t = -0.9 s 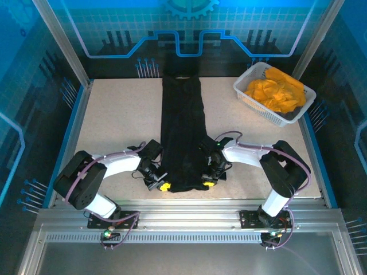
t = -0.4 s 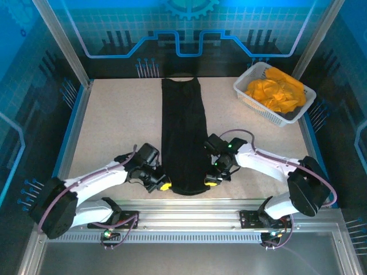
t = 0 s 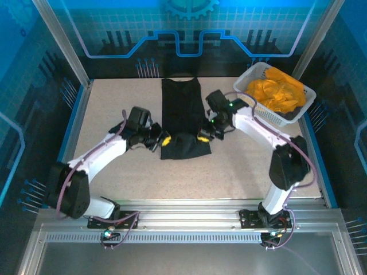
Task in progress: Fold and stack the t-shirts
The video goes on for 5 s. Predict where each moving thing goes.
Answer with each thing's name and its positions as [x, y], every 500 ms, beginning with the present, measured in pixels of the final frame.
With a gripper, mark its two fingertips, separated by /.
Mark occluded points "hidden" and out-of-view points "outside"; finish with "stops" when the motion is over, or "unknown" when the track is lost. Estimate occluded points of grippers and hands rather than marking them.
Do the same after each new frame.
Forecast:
black t-shirt: [184, 121] [183, 115] [183, 115] [183, 115] [183, 112] [183, 102] [183, 125] [184, 147] [182, 137] [181, 130] [181, 130]
robot's left gripper: [169, 139]/[169, 139] [168, 117]/[168, 117] [161, 133]/[167, 125] [162, 154]/[167, 146] [167, 142]/[167, 141] [163, 116]/[163, 116] [163, 157]/[163, 157] [159, 171]/[159, 170] [157, 115]/[158, 114] [160, 120]/[165, 109] [187, 153]/[190, 138]
robot's right gripper: [200, 139]/[201, 139] [198, 117]/[198, 118] [203, 115]/[213, 122] [200, 145]/[208, 150] [203, 141]/[203, 141] [203, 121]/[203, 121] [207, 156]/[207, 156] [210, 168]/[210, 168] [200, 110]/[202, 112] [206, 104]/[215, 110] [214, 130]/[222, 137]

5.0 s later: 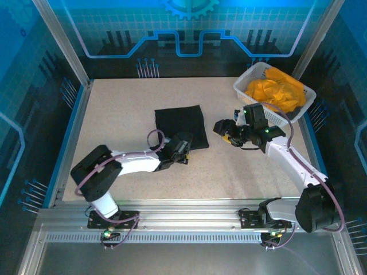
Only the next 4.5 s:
black t-shirt: [181, 130] [158, 115] [122, 99] [119, 99] stops
robot's left gripper: [187, 154]/[190, 138] [177, 133]/[177, 132] [128, 112]/[128, 111] [121, 111]/[121, 110] [119, 104]/[127, 87] [106, 147]/[127, 142] [113, 134]/[132, 130] [114, 130]/[133, 127] stops
robot's right gripper: [214, 130]/[222, 137] [216, 128]/[224, 135] [213, 126]/[221, 133] [202, 118]/[209, 124] [212, 104]/[226, 114] [247, 139]/[269, 141] [241, 134]/[261, 133] [244, 128]/[263, 128] [246, 126]/[265, 127] [240, 129]/[259, 127]

